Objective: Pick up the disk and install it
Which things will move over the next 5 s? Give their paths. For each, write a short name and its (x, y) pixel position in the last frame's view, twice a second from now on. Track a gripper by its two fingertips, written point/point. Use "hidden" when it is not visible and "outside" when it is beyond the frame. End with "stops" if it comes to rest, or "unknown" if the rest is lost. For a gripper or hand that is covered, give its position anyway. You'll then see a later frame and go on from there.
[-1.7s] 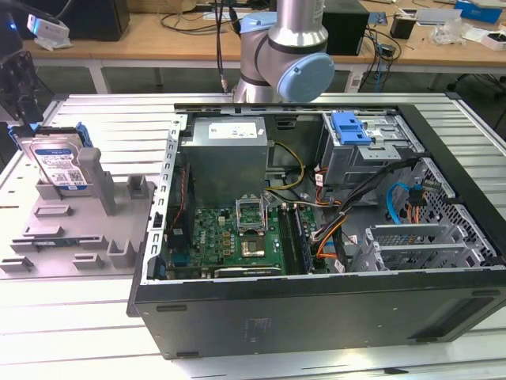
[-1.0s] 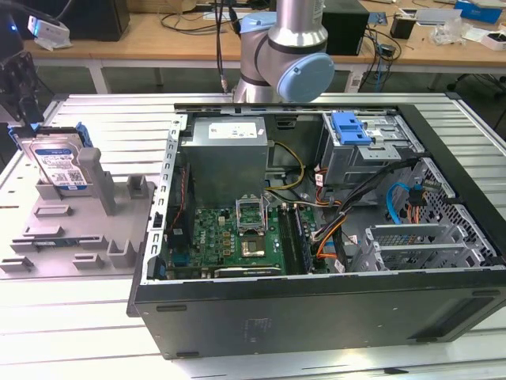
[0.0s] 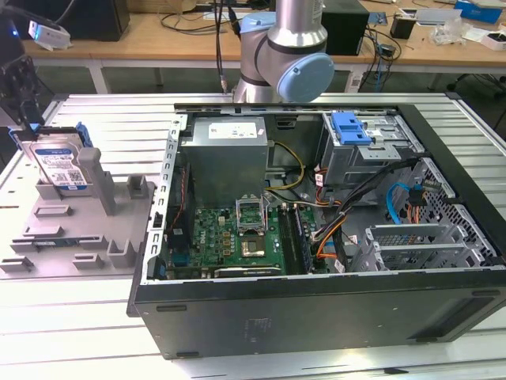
gripper: (36, 130)/(28, 144) (36, 131)/(28, 145) (36, 132)/(29, 146) (37, 133)/(29, 147) (39, 137)/(31, 151) stops

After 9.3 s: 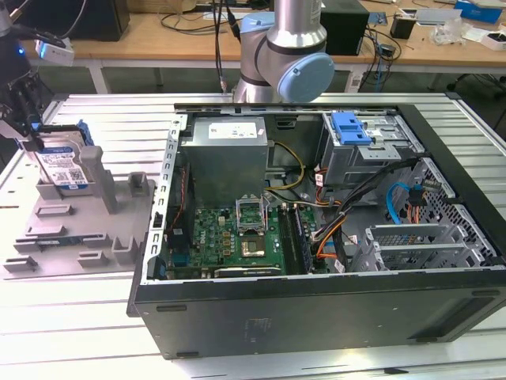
hard disk in blue caddy: (59, 159) (59, 159) (59, 159) (59, 159) (58, 157) (57, 154) (55, 151) (54, 147) (52, 143) (51, 139) (50, 135)
gripper: (40, 144)/(34, 154) (40, 144)/(34, 154) (40, 144)/(34, 154) (40, 144)/(34, 153) (38, 141)/(33, 151) (37, 138)/(31, 148) (35, 134)/(28, 144) (32, 131)/(26, 140) (30, 125)/(23, 135) (28, 121)/(21, 131) (27, 117)/(20, 126)

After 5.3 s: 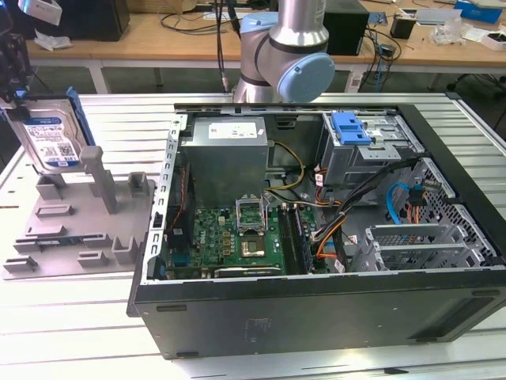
hard disk in blue caddy: (50, 132) (49, 128) (47, 123) (46, 118) (44, 112) (42, 104) (41, 96) (40, 89) (39, 83) (38, 78) (38, 73)
gripper: (26, 114)/(19, 124) (24, 109)/(17, 119) (22, 104)/(15, 114) (19, 98)/(12, 107) (16, 91)/(8, 100) (13, 83)/(5, 92) (10, 75)/(2, 84) (8, 68)/outside (7, 61)/outside (6, 56)/outside (4, 49)/outside

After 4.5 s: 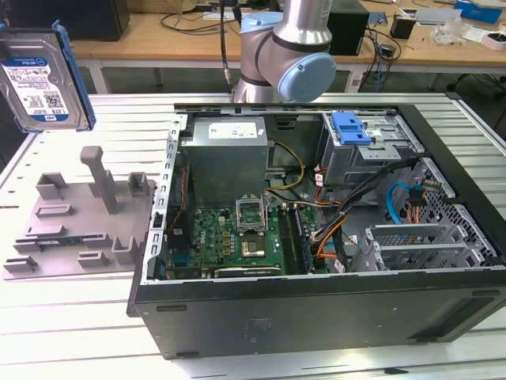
hard disk in blue caddy: (38, 78) (38, 73) (37, 68) (37, 64) (37, 63) (37, 63) (37, 63) (38, 64) (38, 65) (41, 68) (47, 72)
gripper: (6, 56)/outside (4, 49)/outside (3, 42)/outside (3, 39)/outside (3, 39)/outside (3, 39)/outside (3, 39)/outside (1, 39)/outside (1, 41)/outside (4, 44)/outside (9, 48)/outside

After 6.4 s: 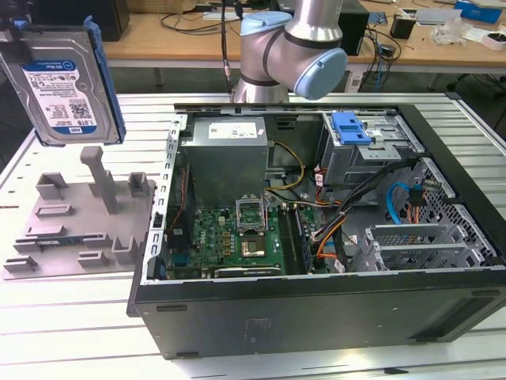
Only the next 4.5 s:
hard disk in blue caddy: (63, 84) (73, 88) (84, 93) (99, 98) (113, 103) (128, 109) (147, 114) (169, 120) (192, 126) (210, 130)
gripper: (26, 57)/(17, 68) (36, 61)/(27, 72) (47, 65)/(38, 77) (60, 69)/(52, 81) (79, 74)/(71, 87) (95, 78)/(88, 91) (115, 82)/(110, 96) (139, 87)/(135, 102) (160, 91)/(157, 107) (185, 96)/(184, 112)

